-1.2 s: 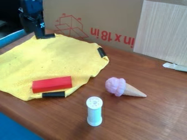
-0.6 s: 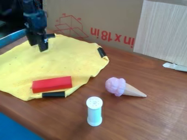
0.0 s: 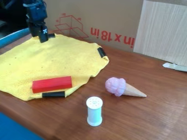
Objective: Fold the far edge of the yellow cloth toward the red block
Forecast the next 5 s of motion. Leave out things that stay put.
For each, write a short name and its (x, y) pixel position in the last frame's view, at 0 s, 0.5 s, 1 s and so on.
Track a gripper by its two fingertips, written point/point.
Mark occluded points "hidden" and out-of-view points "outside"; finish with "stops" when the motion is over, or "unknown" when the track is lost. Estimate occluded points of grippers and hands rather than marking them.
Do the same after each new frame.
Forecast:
yellow cloth: (49, 65) (49, 65) (50, 65) (50, 65) (50, 65) (50, 65) (49, 64) (48, 65) (48, 66) (46, 68) (46, 72)
black robot gripper: (44, 42)/(35, 36) (42, 41)/(33, 35) (43, 38)/(35, 32) (45, 37)/(37, 31) (47, 38)/(39, 32) (50, 39)/(42, 35) (51, 40)/(46, 36) (46, 41)/(43, 38) (41, 45)/(38, 43) (35, 51)/(32, 48) (28, 60)/(25, 57)

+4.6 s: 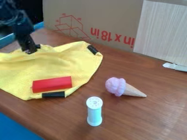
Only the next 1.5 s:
yellow cloth: (46, 69) (46, 72) (46, 73) (47, 74)
black robot gripper: (33, 52)/(30, 49) (27, 62)/(24, 59) (30, 70)/(27, 66) (35, 76)/(31, 73)

